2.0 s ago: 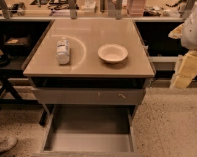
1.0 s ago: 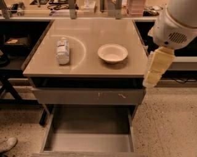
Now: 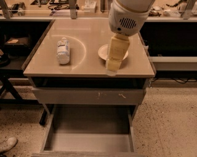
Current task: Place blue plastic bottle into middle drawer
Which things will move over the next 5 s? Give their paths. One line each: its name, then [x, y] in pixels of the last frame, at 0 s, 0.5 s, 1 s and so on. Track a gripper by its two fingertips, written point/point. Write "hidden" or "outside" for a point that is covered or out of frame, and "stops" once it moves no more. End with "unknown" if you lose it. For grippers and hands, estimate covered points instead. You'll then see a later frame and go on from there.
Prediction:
robot gripper with yellow fingers: [111, 74]/[116, 29] [96, 67]/[105, 26] [82, 56]/[94, 19] [73, 49]/[86, 14] [63, 47]/[80, 15] [56, 45]/[77, 17] [54, 44]/[78, 22] [51, 45]/[77, 24] [49, 46]/[78, 27] [47, 49]/[77, 30] [45, 51]/[75, 33]

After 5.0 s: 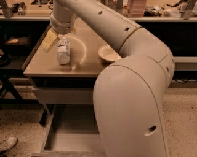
clear plastic bottle with blue label: [63, 51] [63, 51] [63, 51] [64, 51] [65, 49] [65, 47] [65, 47] [66, 48] [68, 50] [70, 56] [71, 59]
robot gripper with yellow fingers: [45, 51]/[75, 33] [47, 52]/[77, 35] [51, 52]/[80, 37] [53, 53]/[79, 40] [57, 53]/[74, 45] [60, 52]/[73, 45] [61, 52]/[72, 45] [61, 53]/[73, 46] [63, 56]/[76, 48] [65, 62]/[79, 55] [66, 65]/[80, 57]

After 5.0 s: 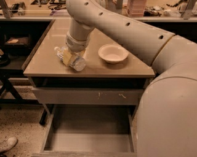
clear plastic bottle with blue label: [71, 59] [72, 66] [73, 78] [76, 87] [81, 100] [90, 115] [95, 122] [89, 124] [86, 126] [85, 128] [84, 130]
robot gripper with yellow fingers: [66, 65]/[80, 57] [65, 73]/[81, 65] [65, 86]/[83, 78] [67, 96]/[86, 88] [72, 109]/[91, 102] [80, 124]/[99, 118] [86, 130]/[103, 125] [81, 132]/[97, 126] [79, 133]/[93, 127] [79, 134]/[91, 127] [78, 135]/[89, 128]

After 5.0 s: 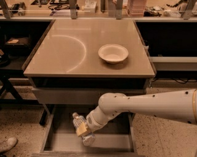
clear plastic bottle with blue label: [84, 130] [85, 130] [87, 131] [88, 130] [89, 131] [91, 131] [91, 131] [90, 132] [90, 135] stops
robot gripper with yellow fingers: [78, 135]/[89, 128] [80, 135]/[90, 128] [82, 136]/[92, 128] [84, 135]/[93, 128] [85, 135]/[94, 129] [86, 136]/[95, 129] [86, 136]/[95, 129] [84, 135]/[95, 127] [79, 134]/[97, 122] [80, 134]/[98, 122] [85, 136]/[104, 123]

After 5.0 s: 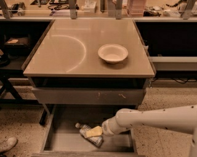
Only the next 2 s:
robot gripper with yellow fingers: [85, 136]/[104, 123] [90, 142]/[110, 129] [101, 155]/[122, 140] [108, 155]/[128, 140] [121, 155]/[142, 142]

